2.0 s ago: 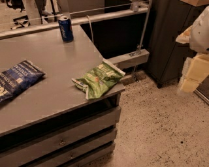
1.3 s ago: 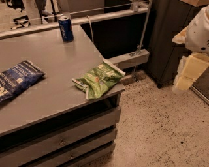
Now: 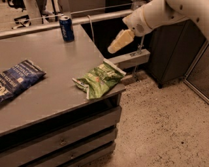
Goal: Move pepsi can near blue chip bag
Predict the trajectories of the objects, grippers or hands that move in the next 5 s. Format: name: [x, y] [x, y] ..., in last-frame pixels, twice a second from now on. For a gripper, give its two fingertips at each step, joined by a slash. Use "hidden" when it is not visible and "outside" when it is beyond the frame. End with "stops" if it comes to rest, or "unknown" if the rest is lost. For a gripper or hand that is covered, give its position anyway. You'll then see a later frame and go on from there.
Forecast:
robot gripper: [110, 51]/[123, 20] [105, 50]/[118, 20] [100, 48]/[114, 20] [92, 45]/[106, 19] [80, 39]/[94, 16] [72, 37]/[85, 14] [67, 36]/[80, 14] [61, 37]/[72, 19] [60, 36]/[68, 22] [62, 33]/[67, 25] [61, 30]/[66, 24]

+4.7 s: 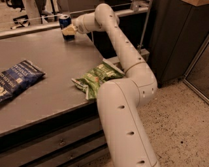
blue Pepsi can: [67, 28] [65, 25] [61, 28] [57, 34] [56, 38] [48, 43] [44, 50] [42, 56] [42, 58] [40, 60] [39, 60]
robot gripper: [62, 32]/[67, 25] [61, 30]/[65, 23] [58, 33]/[63, 25] [54, 39]/[59, 30] [52, 43]/[57, 34] [46, 48]/[50, 38] [42, 56]/[45, 44] [40, 62]/[43, 49] [40, 64]/[43, 52] [39, 66]/[42, 53] [38, 67]/[41, 53]

